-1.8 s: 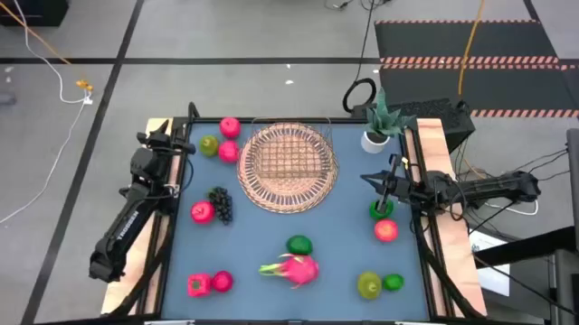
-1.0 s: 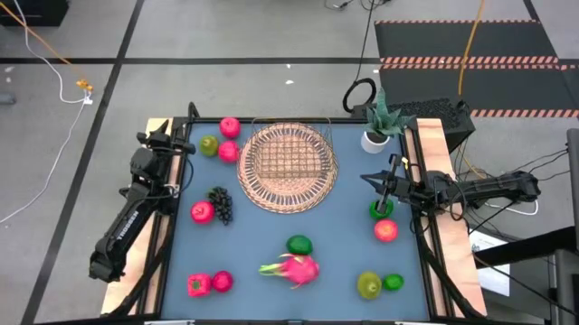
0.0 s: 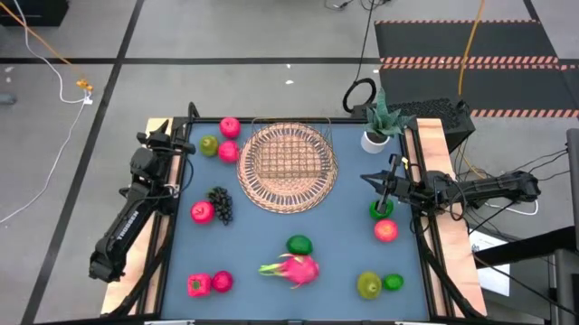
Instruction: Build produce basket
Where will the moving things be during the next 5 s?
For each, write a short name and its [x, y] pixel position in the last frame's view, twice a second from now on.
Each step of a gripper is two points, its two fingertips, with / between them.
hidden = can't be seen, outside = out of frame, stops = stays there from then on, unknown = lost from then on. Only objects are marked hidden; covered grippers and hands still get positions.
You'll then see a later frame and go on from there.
robot's left gripper: [169, 120]/[182, 124] [169, 120]/[182, 123] [169, 120]/[182, 123] [175, 122]/[181, 120] [189, 127]/[195, 127] [204, 136]/[210, 140] [224, 160]/[225, 168] [225, 162]/[229, 167] [233, 154]/[234, 164] [236, 153]/[239, 164] [241, 165]/[242, 176]
robot's right gripper: [360, 179]/[360, 179] [360, 178]/[360, 178] [362, 176]/[362, 176] [364, 173]/[364, 173] [346, 199]/[346, 199] [338, 194]/[339, 189] [358, 183]/[364, 171] [341, 180]/[347, 169] [350, 196]/[356, 186] [356, 193]/[362, 181] [373, 202]/[378, 182]

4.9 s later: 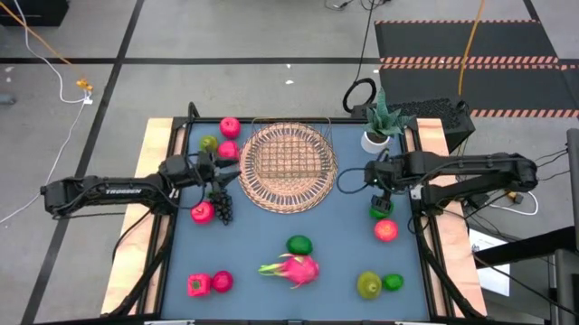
green avocado: [381, 209] [382, 208] [382, 206] [373, 197] [357, 180] [339, 161] [335, 162] [326, 164] [313, 167] [302, 161] [298, 146]
robot's left gripper: [240, 162]/[242, 173] [244, 180]/[243, 192] [243, 180]/[244, 193] [242, 177]/[244, 190] [241, 170]/[244, 183] [241, 174]/[244, 187] [241, 174]/[244, 187] [242, 175]/[244, 187] [240, 169]/[243, 181] stops
robot's right gripper: [372, 200]/[379, 181] [380, 212]/[382, 192] [383, 214]/[386, 194] [378, 207]/[381, 192] [352, 171]/[360, 156] [336, 174]/[344, 158] [335, 174]/[342, 158] [325, 179]/[331, 163] [310, 178]/[314, 161] [299, 173]/[302, 157] [296, 147]/[303, 134]

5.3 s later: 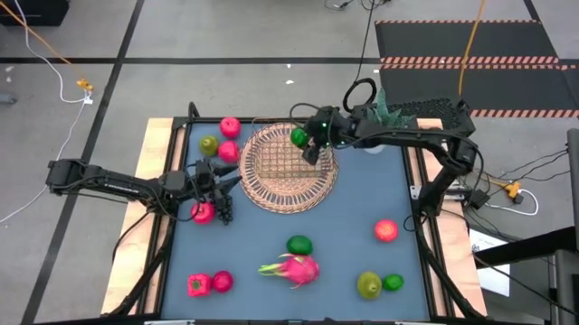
green avocado: [300, 136] [298, 129] [293, 140] [297, 143] [295, 146] stops
red-orange apple: [385, 230] [385, 230] [385, 230] [385, 230] [385, 230] [385, 230] [385, 230] [385, 230] [385, 230] [384, 229] [373, 220]
robot's left gripper: [238, 167]/[242, 177] [237, 164]/[241, 173] [242, 170]/[246, 181] [246, 179]/[249, 191] [253, 188]/[254, 201] [264, 188]/[265, 203] [282, 191]/[283, 205] stops
robot's right gripper: [297, 145]/[303, 133] [292, 139]/[299, 126] [290, 150]/[296, 137] [295, 153]/[302, 138] [308, 155]/[317, 137] [347, 203]/[356, 185] [379, 226]/[391, 209] [382, 230]/[394, 213] [383, 234]/[394, 218] [384, 240]/[394, 225] [378, 232]/[387, 218]

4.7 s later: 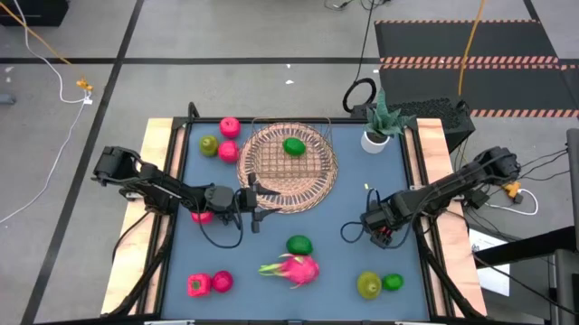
red-orange apple: [384, 228] [366, 214] [347, 200] [319, 153] [304, 139] [302, 147] [300, 151] [299, 155] stops
robot's left gripper: [281, 194]/[282, 208] [281, 194]/[282, 208] [280, 191]/[282, 205] [280, 191]/[282, 205] [279, 189]/[281, 203] [279, 190]/[281, 204] [279, 190]/[281, 204] [279, 192]/[281, 206] [279, 194]/[280, 208] [280, 178]/[283, 192] [280, 180]/[283, 194]
robot's right gripper: [382, 236]/[392, 221] [377, 230]/[386, 217] [352, 218]/[359, 203] [320, 154]/[328, 139] [302, 150]/[310, 139] [302, 158]/[309, 146] [301, 159]/[307, 142] [300, 168]/[308, 148] [316, 212]/[321, 193] [333, 242]/[337, 224] [386, 271]/[397, 255]

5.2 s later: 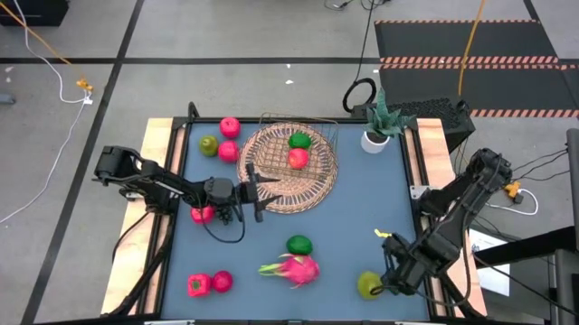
small green lime: hidden hidden hidden [407, 290] [408, 276] [371, 228] [340, 180] [319, 135] [319, 137] [318, 141] hidden
robot's right gripper: [398, 281]/[411, 268] [396, 297]/[409, 286] [392, 293]/[399, 278] [400, 293]/[403, 281] [400, 283]/[404, 274] [368, 231]/[371, 223] [331, 182]/[334, 172] [312, 135]/[319, 126] [313, 141]/[318, 133] [306, 144]/[310, 135] [304, 142]/[309, 133]

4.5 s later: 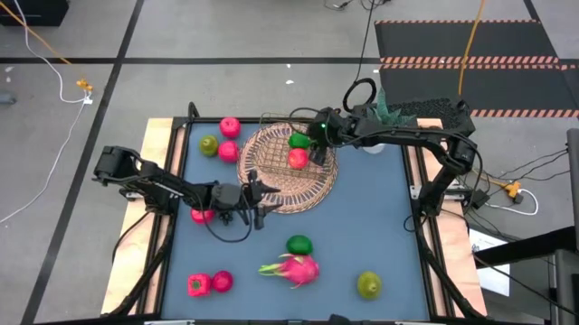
robot's left gripper: [281, 192]/[283, 205] [277, 190]/[280, 203] [266, 182]/[271, 195] [264, 182]/[270, 195] [265, 182]/[270, 195] [265, 182]/[270, 195] [266, 179]/[272, 192] [270, 208]/[272, 217] [276, 217]/[277, 227] [287, 226]/[286, 241] [288, 223]/[288, 237]
robot's right gripper: [306, 144]/[310, 135] [304, 142]/[309, 133] [309, 142]/[316, 129] [300, 156]/[304, 141] [295, 157]/[300, 145] [295, 175]/[299, 163] [290, 183]/[294, 170] [292, 227]/[293, 213] [315, 250]/[317, 236] [358, 258]/[362, 246] [312, 243]/[314, 230]

